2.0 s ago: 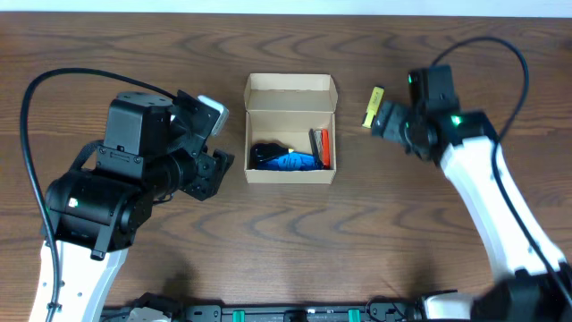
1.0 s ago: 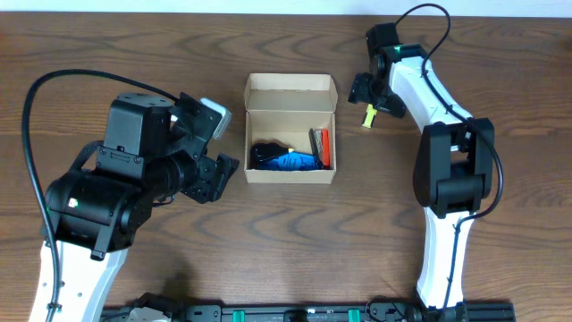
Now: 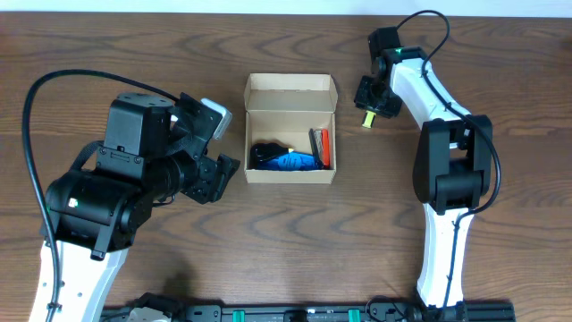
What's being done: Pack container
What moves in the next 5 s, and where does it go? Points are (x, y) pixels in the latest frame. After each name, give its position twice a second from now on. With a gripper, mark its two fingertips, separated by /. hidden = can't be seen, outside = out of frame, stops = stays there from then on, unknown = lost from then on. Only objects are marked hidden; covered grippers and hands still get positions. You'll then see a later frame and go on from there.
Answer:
yellow highlighter: (373, 106) (373, 111) (364, 98) (320, 139) (322, 147) stops
robot's left gripper: (206, 146)/(236, 164) (206, 147)/(236, 164) (206, 147)/(236, 163) (207, 148)/(237, 164) (206, 148)/(237, 164) (206, 150)/(236, 166) (183, 146)/(217, 149) (160, 148)/(187, 124) (175, 163)/(192, 134) (173, 171)/(186, 142) (181, 155)/(181, 154)
robot's right gripper: (363, 106)/(379, 112) (374, 120)/(376, 120) (361, 90)/(363, 91) (320, 140)/(323, 139) (322, 146)/(324, 145) (315, 143)/(333, 143) (319, 135)/(344, 136) (343, 141)/(395, 144) (349, 152)/(402, 154) stops

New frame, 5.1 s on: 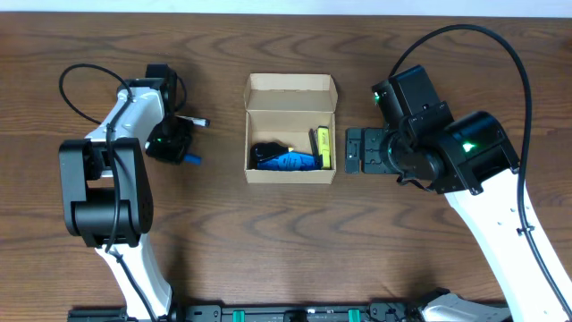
marker with blue cap: (173, 152) (177, 116) (224, 127) (272, 138) (286, 165) hidden hidden hidden hidden hidden hidden
black correction tape dispenser: (270, 151) (270, 151) hidden hidden hidden (272, 138) stops
robot's left gripper: (181, 159)/(182, 158) (186, 108)/(188, 108) (274, 124)/(275, 126) (280, 135)/(280, 137) (282, 134)/(280, 151) (269, 104)/(276, 121) (158, 67)/(194, 66) (160, 98)/(197, 74) (176, 135)/(196, 103) (176, 133)/(194, 100) (176, 137)/(194, 105)
robot's right gripper: (349, 152)/(402, 153) (363, 154)/(418, 156) (375, 170)/(431, 168) stops

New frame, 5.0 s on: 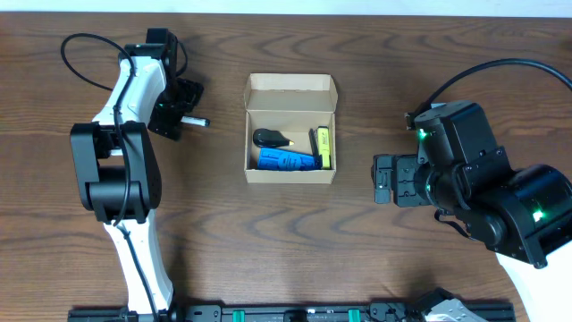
white marker with black cap: (179, 118) (179, 118) (177, 121) (175, 120) (209, 111) (264, 115) (272, 130) (280, 144) stops
robot's left gripper: (176, 137)/(194, 105) (179, 140)/(193, 114) (181, 134)/(187, 124) (180, 132)/(181, 130) (195, 86)/(197, 85) (283, 125)/(283, 127) (279, 144)/(279, 146) (279, 135)/(281, 152) (280, 107)/(281, 108) (199, 62)/(200, 62) (226, 83)/(227, 83)
robot's right gripper: (374, 171)/(431, 168) (374, 171)/(431, 168) (374, 171)/(431, 168) (374, 171)/(431, 168) (374, 171)/(431, 168) (374, 171)/(431, 168) (374, 171)/(431, 168) (374, 171)/(431, 168) (377, 166)/(424, 163) (371, 123)/(371, 123) (364, 95)/(364, 95)

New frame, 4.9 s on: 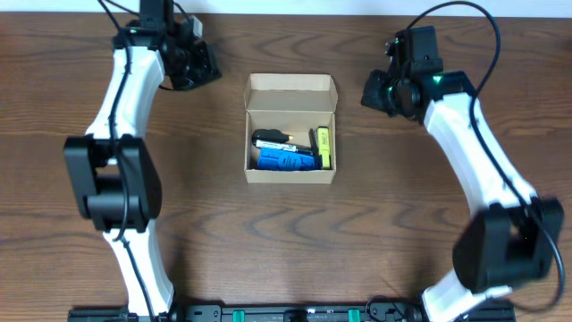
cardboard box with hinged lid: (290, 129) (290, 127) (290, 121) (291, 110) (291, 126) (290, 139) (290, 145) stops
robot's left gripper: (220, 76)/(221, 75) (241, 97)/(242, 96) (255, 95)/(255, 95) (253, 80)/(254, 80) (250, 65)/(250, 65) (237, 112)/(237, 112) (242, 133)/(243, 133) (250, 158)/(251, 159) (251, 162)/(251, 162) (238, 155)/(239, 156) (238, 211)/(247, 217)
robot's right gripper: (369, 94)/(369, 94) (340, 102)/(340, 102) (328, 96)/(328, 96) (323, 82)/(323, 82) (320, 78)/(320, 78) (326, 113)/(326, 113) (340, 130)/(340, 130) (328, 156)/(328, 156) (329, 163)/(329, 163) (354, 170)/(354, 170) (363, 233)/(370, 231)

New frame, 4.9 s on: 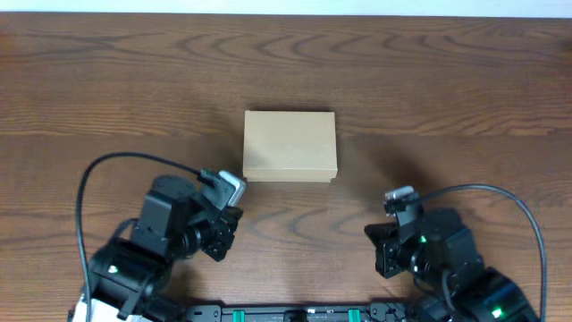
robot's left gripper: (240, 211)/(241, 212) (226, 204)/(262, 225) (219, 210)/(256, 231) (182, 197)/(224, 208) (181, 192)/(222, 203) stops
robot's right gripper: (367, 228)/(367, 228) (347, 235)/(385, 228) (347, 235)/(385, 229) (347, 235)/(385, 229) (347, 235)/(385, 229) (347, 235)/(385, 229) (356, 236)/(397, 232) (352, 218)/(391, 205) (348, 224)/(386, 204) stops

